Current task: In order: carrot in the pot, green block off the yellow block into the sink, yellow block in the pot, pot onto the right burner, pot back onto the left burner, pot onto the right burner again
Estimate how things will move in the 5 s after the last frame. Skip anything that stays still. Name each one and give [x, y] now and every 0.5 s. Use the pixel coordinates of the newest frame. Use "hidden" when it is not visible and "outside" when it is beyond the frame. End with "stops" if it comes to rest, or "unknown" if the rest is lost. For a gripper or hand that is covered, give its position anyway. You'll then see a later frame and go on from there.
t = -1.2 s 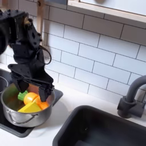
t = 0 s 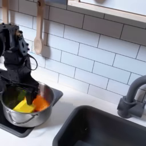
steel pot: [28, 104] [23, 103] [15, 99] [8, 92] [7, 91] [7, 91] [7, 90] [8, 90] [9, 91] stops
orange toy carrot: [34, 101] [29, 100] [20, 95] [13, 89] [12, 87] [12, 87] [12, 87] [12, 87] [13, 88] [14, 88] [14, 88]
yellow block: [24, 108] [19, 107] [11, 102] [6, 95] [5, 93] [5, 93] [5, 93] [5, 93] [6, 93] [8, 93] [8, 94]
gripper: [22, 94] [16, 91] [5, 83] outside outside outside outside outside [1, 68] [6, 76] [7, 84]

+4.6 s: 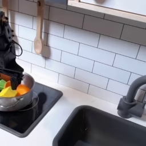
steel pot: [10, 91] [10, 91] [10, 91] [10, 92] [12, 96] [17, 100] [21, 103] [24, 105] [26, 106] stops
orange toy carrot: [14, 88] [14, 88] [14, 89] [15, 89] [17, 93] [22, 98] [25, 100] [29, 102] [31, 103] stops
yellow block: [8, 94] [8, 94] [7, 94] [8, 95] [10, 99] [15, 103] [19, 106] [24, 109] [27, 111] stops
gripper: [7, 78] [7, 85] [6, 87] [6, 89] [12, 96] [20, 101] [29, 108] [31, 101] [30, 89] [23, 98] [14, 115]

